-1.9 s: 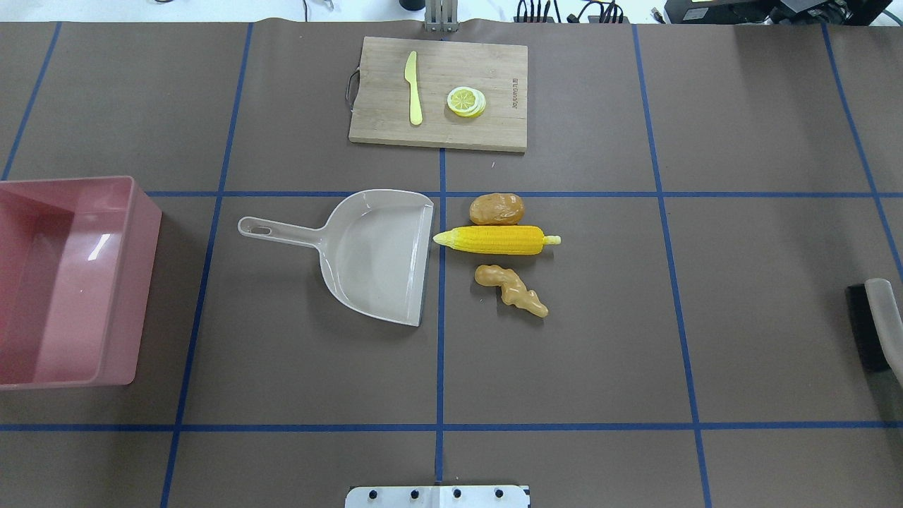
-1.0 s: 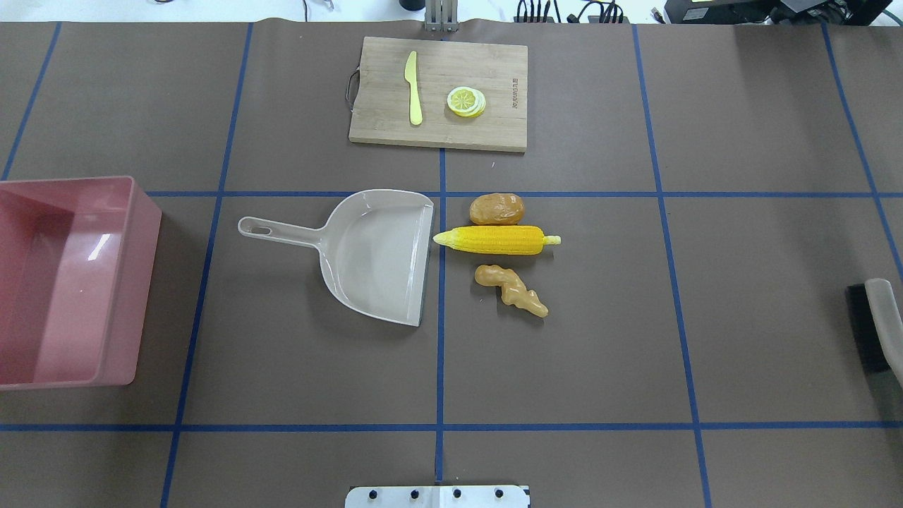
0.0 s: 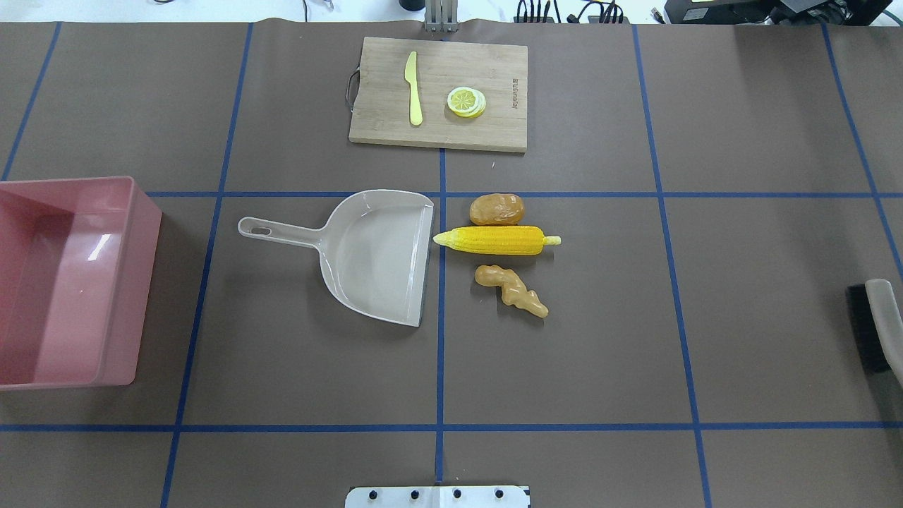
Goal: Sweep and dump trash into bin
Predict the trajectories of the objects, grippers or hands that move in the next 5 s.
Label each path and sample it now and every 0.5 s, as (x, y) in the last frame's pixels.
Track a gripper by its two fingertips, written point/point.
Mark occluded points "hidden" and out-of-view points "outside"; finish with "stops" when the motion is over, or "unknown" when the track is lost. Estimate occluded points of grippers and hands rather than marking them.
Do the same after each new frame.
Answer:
robot's left gripper: outside (92, 129)/(118, 167) (258, 124)/(277, 170) (274, 127)/(283, 184) (268, 150)/(266, 207) (282, 166)/(275, 219) (286, 178)/(279, 228) (297, 204)/(292, 252) (313, 214)/(309, 262) (323, 222)/(319, 270) (327, 227)/(323, 274)
robot's right gripper: outside outside (890, 200)/outside (883, 269)/outside outside outside (899, 377)/outside (897, 393)/outside (895, 410)/outside (899, 422)/outside (902, 427)/outside

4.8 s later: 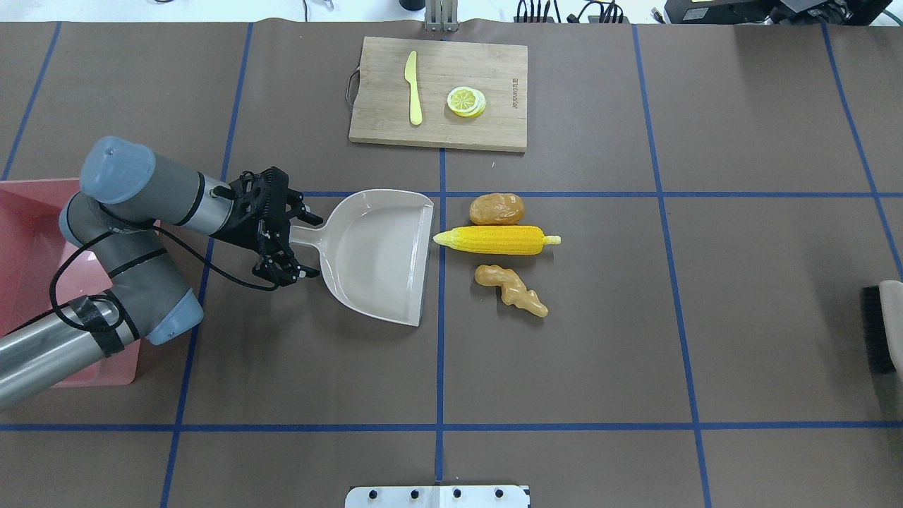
hand brush with black bristles: (896, 354) (820, 353) (724, 332) (642, 316) (590, 312) (550, 313) (512, 303) (472, 295) (444, 295) (422, 296) (440, 268)
yellow corn cob: (495, 240) (495, 240) (495, 240) (495, 240) (495, 240) (494, 240) (486, 232) (481, 219) stops
brown potato: (497, 209) (497, 209) (497, 209) (497, 209) (497, 209) (497, 209) (493, 199) (487, 186) stops
tan ginger root: (511, 289) (511, 289) (511, 289) (511, 289) (508, 288) (503, 286) (472, 277) (448, 265) (431, 263) (412, 264) (404, 265)
robot's right gripper: outside (848, 428)/(865, 430) (726, 400)/(744, 402) (641, 381)/(659, 382) (584, 383)/(601, 384) (543, 381)/(560, 382) (505, 369)/(521, 371) (463, 359)/(480, 362) (431, 361)/(448, 364) (401, 358)/(418, 362) (402, 339)/(419, 345)

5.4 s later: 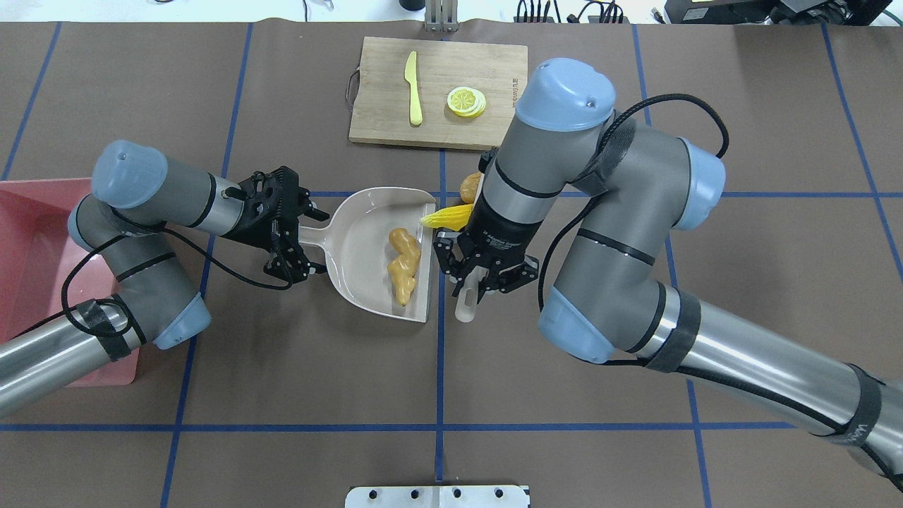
hand brush with black bristles: (477, 229) (535, 199) (551, 201) (545, 205) (539, 208) (518, 231) (495, 257) (477, 273) (487, 256) (501, 236) (498, 227)
yellow corn cob: (481, 216) (481, 216) (479, 216) (476, 216) (473, 216) (460, 231) (445, 249) (433, 262) stops
brown potato: (485, 186) (485, 186) (484, 187) (482, 187) (480, 188) (471, 192) (461, 198) (454, 202) stops
robot's right gripper: (453, 296)/(471, 302) (537, 264)/(554, 264) (585, 266)/(599, 261) (589, 256)/(602, 248) (569, 260)/(581, 253) (555, 296)/(567, 287) (533, 328)/(546, 320) (509, 336)/(523, 327) (511, 331)/(525, 323) (557, 304)/(572, 297) (548, 278)/(562, 270)

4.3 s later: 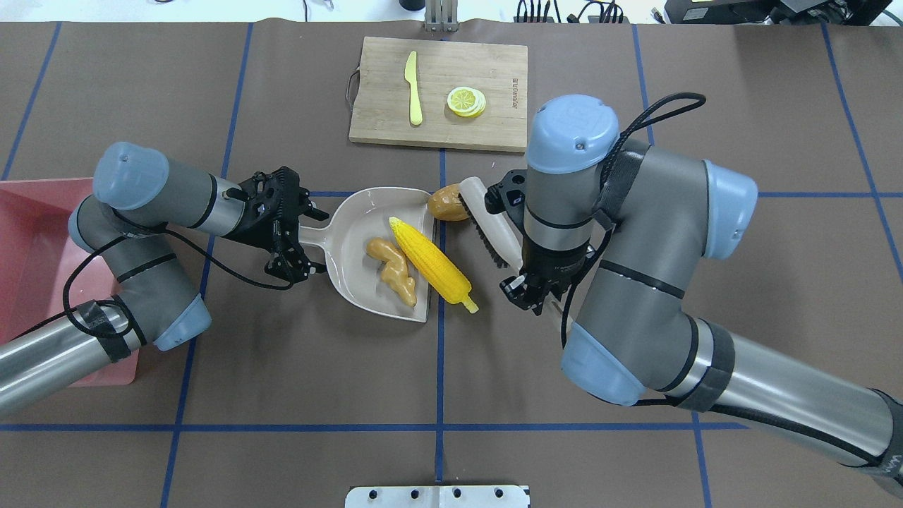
hand brush with black bristles: (502, 240) (499, 231) (497, 222) (485, 227) (466, 245) (444, 263) (432, 266) (436, 252) (439, 238) (523, 214) (706, 197)
yellow corn cob: (432, 262) (432, 262) (432, 262) (429, 264) (423, 266) (414, 272) (403, 280) (402, 281) (401, 283) (402, 283) (406, 272)
brown potato: (453, 202) (450, 203) (446, 205) (434, 209) (414, 214) (392, 218) (378, 219) (373, 220) stops
tan ginger root: (392, 271) (392, 271) (392, 271) (391, 273) (387, 277) (381, 283) (372, 289) (370, 288) (368, 287) (368, 286) (375, 285)
robot's right gripper: (535, 313)/(550, 305) (562, 287)/(576, 279) (536, 275)/(549, 268) (516, 289)/(529, 281) (496, 310)/(510, 303) (470, 327)/(484, 321) (444, 340)/(460, 333) (410, 343)/(426, 337) (421, 331)/(439, 325) (540, 287)/(558, 282) (728, 261)/(746, 258)

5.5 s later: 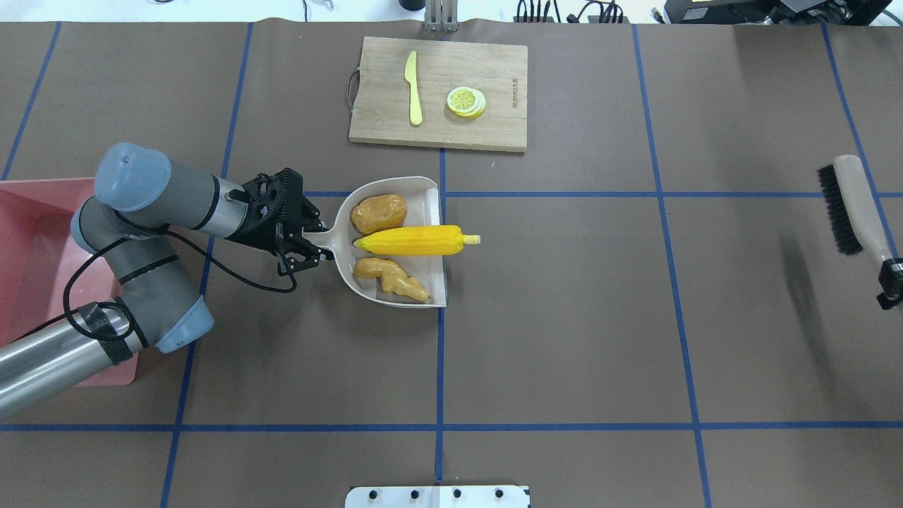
beige dustpan: (374, 241) (377, 237) (380, 227) (354, 200) (285, 197) (172, 198) (52, 203) (7, 229) (3, 248) (3, 237) (3, 226)
hand brush with black bristles: (862, 234) (884, 257) (886, 272) (886, 282) (886, 285) (884, 286) stops
yellow corn cob: (415, 241) (416, 235) (420, 226) (392, 211) (328, 209) (213, 212) (96, 214) (31, 241) (16, 272) (37, 286) (58, 299)
brown potato: (378, 213) (381, 208) (384, 196) (356, 169) (286, 167) (162, 172) (41, 182) (1, 196) hidden hidden (106, 284)
tan ginger root: (391, 279) (393, 276) (397, 268) (373, 247) (310, 247) (202, 252) (91, 256) (26, 279) (7, 300) stops
robot's left gripper: (340, 248)/(340, 248) (343, 246)/(343, 246) (346, 237)/(346, 237) (317, 211)/(317, 211) (251, 209)/(251, 209) (128, 227)/(128, 227) (0, 238)/(0, 238) outside outside outside outside
robot's right gripper: (874, 302)/(893, 301) outside outside outside outside outside (898, 347)/outside outside outside outside outside

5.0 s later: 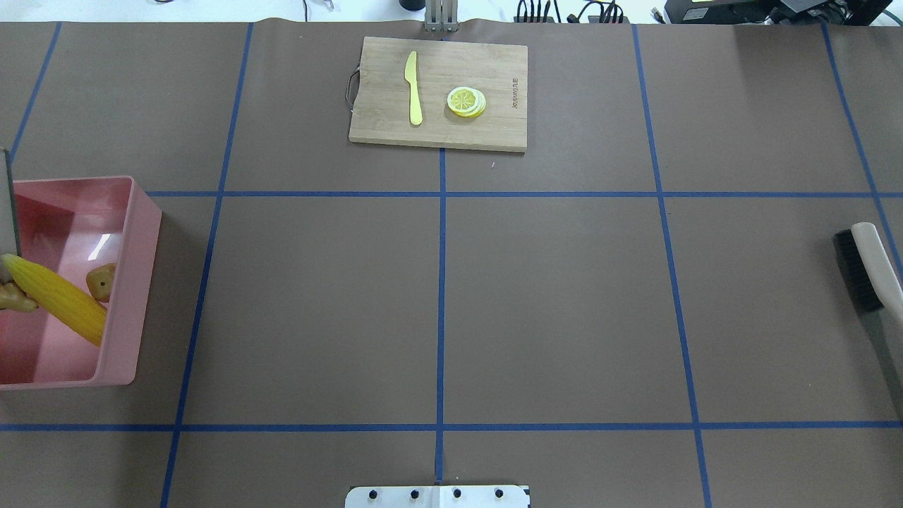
beige dustpan: (3, 226) hidden hidden hidden (14, 160) (70, 142) (217, 195) (312, 281) (354, 304) (359, 289) (360, 285)
brown potato: (106, 284) (106, 307) (104, 318) (103, 320) (103, 320) (103, 320) (103, 320) (103, 320) hidden hidden hidden
tan ginger root: (10, 298) (23, 253) (84, 254) (99, 254) (99, 254) (99, 254) (99, 254) hidden hidden hidden hidden
robot's left gripper: outside outside outside outside outside (11, 167)/(11, 167) (173, 210)/(173, 210) (271, 285)/(271, 285) (313, 304)/(313, 304) (323, 286)/(323, 286) (323, 282)/(323, 282)

